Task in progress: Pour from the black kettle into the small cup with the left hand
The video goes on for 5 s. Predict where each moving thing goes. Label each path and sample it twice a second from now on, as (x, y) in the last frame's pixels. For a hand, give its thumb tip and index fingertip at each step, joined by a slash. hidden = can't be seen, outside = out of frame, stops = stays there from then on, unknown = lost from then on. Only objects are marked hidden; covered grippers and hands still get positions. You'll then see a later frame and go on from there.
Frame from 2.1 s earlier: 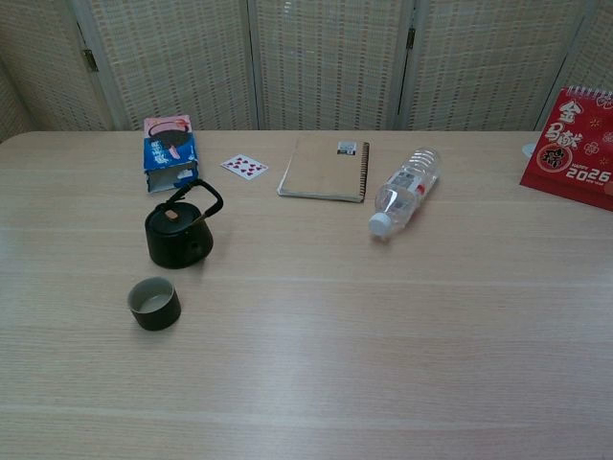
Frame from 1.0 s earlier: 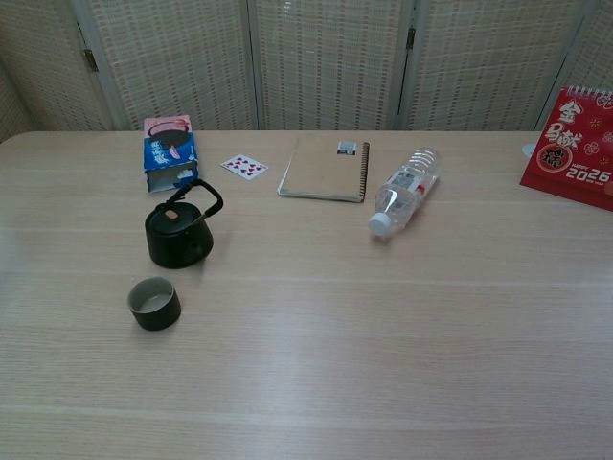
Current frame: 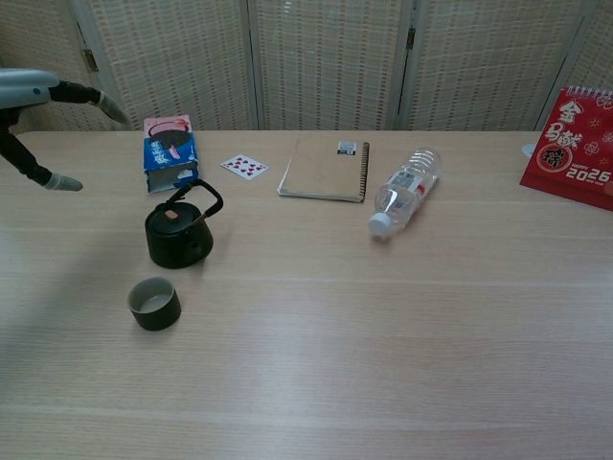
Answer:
black kettle: (181, 229) (181, 229) (181, 229) (181, 229) (181, 229) (174, 232) (165, 232) (161, 236) (159, 241) (159, 241) (169, 234)
five-fingered robot hand: (80, 187)/(126, 122) (142, 191)/(176, 144) (203, 179)/(203, 167) (233, 193)/(227, 179) (224, 204)/(211, 192) (217, 198)/(200, 185) (175, 184)/(160, 172) (141, 189)/(136, 172) (115, 215)/(145, 170) (98, 246)/(159, 176) (114, 236)/(170, 169)

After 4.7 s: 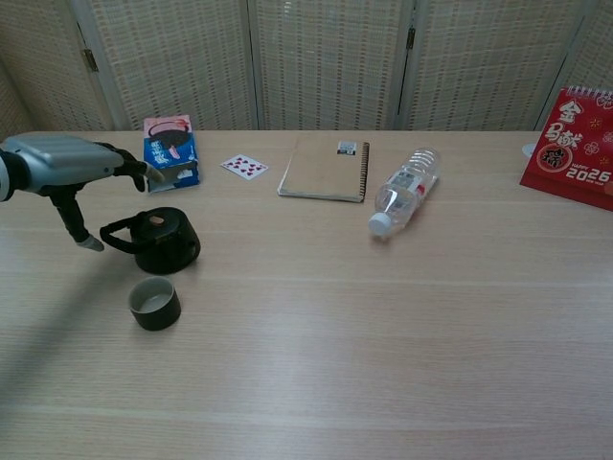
black kettle: (159, 241) (175, 229) (179, 227) (179, 227) (179, 227) (179, 227) (179, 227) (175, 231) (167, 233) (156, 238) (153, 240)
five-fingered robot hand: (102, 249)/(163, 180) (122, 227)/(175, 161) (116, 228)/(161, 176) (110, 240)/(151, 199) (110, 258)/(153, 218) (111, 266)/(152, 226) (112, 274)/(153, 231) (104, 284)/(139, 249) (92, 293)/(123, 260) (93, 301)/(102, 272) (102, 290)/(88, 253)

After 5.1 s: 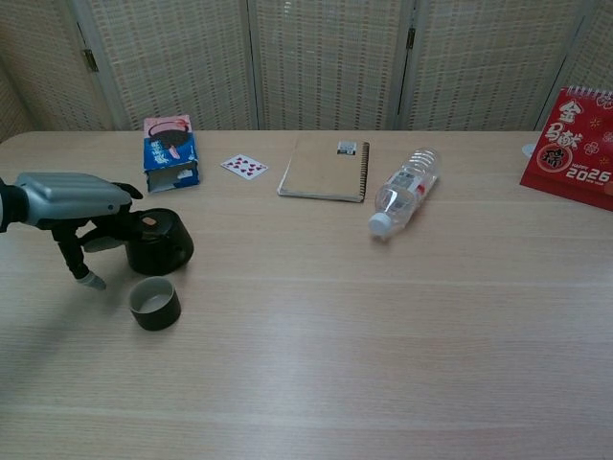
black kettle: (152, 240) (146, 239) (140, 240) (138, 241) (130, 229) (113, 213) (107, 203) (105, 202) (101, 208) (100, 215) (96, 221)
five-fingered robot hand: (104, 287)/(85, 248) (114, 272)/(88, 224) (120, 261)/(92, 213) (130, 254)/(94, 204) (143, 230)/(86, 189) (141, 167)/(69, 173) (138, 149)/(63, 163) (133, 168)/(63, 163) (125, 175)/(59, 168) (122, 185)/(54, 174) (119, 193)/(51, 181)

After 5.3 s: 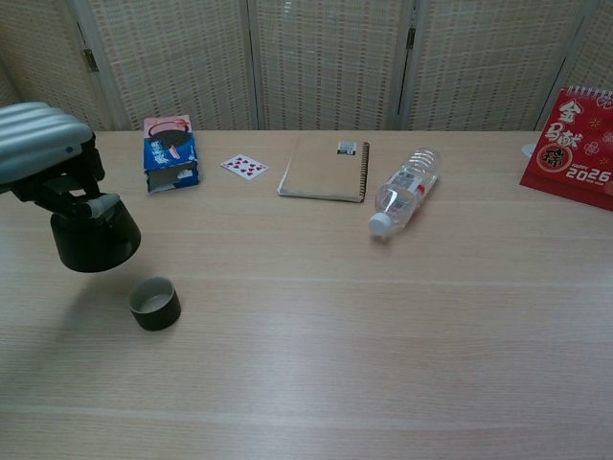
black kettle: (94, 224) (93, 229) (96, 227) (94, 227) (91, 223) (88, 219) (86, 218) (85, 217) (84, 216) (85, 218) (97, 227)
five-fingered robot hand: (118, 197)/(50, 186) (124, 206)/(55, 195) (128, 210)/(59, 197) (129, 215)/(61, 203) (128, 214)/(61, 203) (126, 213)/(60, 202) (125, 213)/(59, 203) (125, 214)/(59, 203) (124, 213)/(59, 203) (124, 214)/(59, 203) (130, 211)/(62, 202)

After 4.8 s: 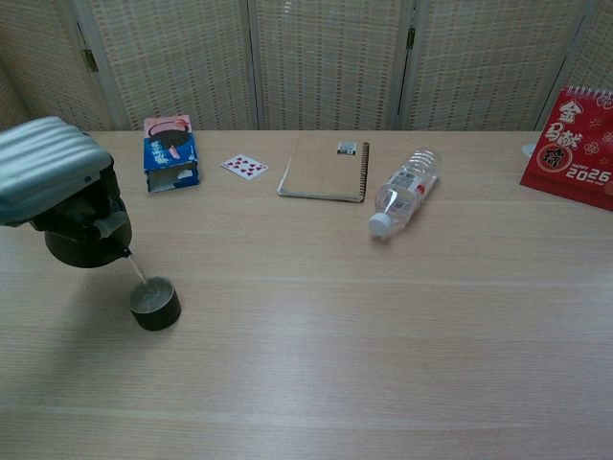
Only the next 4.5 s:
black kettle: (88, 222) (110, 233) (119, 217) (114, 208) (113, 211) (115, 217) (118, 226) (115, 232) (113, 236) (112, 238)
five-fingered robot hand: (125, 216)/(59, 204) (136, 205)/(67, 198) (133, 178)/(65, 163) (130, 155)/(63, 158) (130, 132)/(66, 167) (140, 153)/(75, 176) (151, 175)/(86, 185) (150, 179)/(101, 183) (141, 164)/(123, 162) (78, 161)/(68, 149)

